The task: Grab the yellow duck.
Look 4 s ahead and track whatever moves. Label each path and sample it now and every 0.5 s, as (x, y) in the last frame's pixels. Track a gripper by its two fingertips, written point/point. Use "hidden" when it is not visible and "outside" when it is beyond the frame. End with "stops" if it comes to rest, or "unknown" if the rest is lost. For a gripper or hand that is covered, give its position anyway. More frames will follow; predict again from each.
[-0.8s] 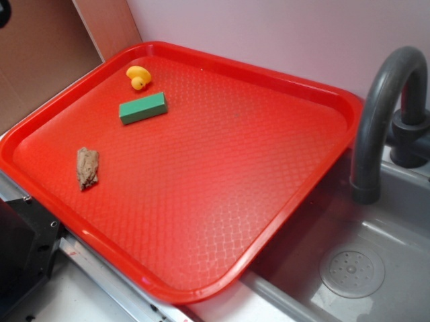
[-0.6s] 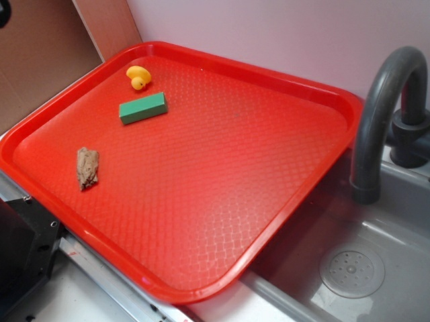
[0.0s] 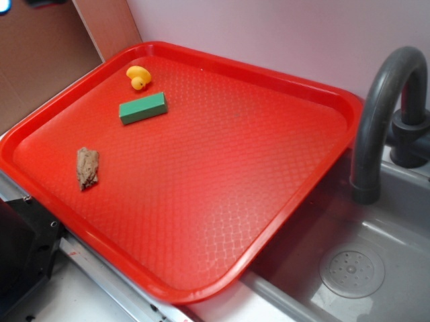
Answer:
yellow rubber duck: (138, 77) (138, 77) (138, 77) (140, 77) (143, 76) (141, 75) (136, 76) (107, 33) (90, 7)
robot's right gripper: (15, 11)/(60, 5) (80, 17)/(126, 6) (108, 35)/(152, 30) (116, 57)/(158, 56) (132, 73)/(171, 72) (140, 76)/(169, 75) (135, 74)/(160, 72) (112, 27)/(141, 24) (68, 0)/outside

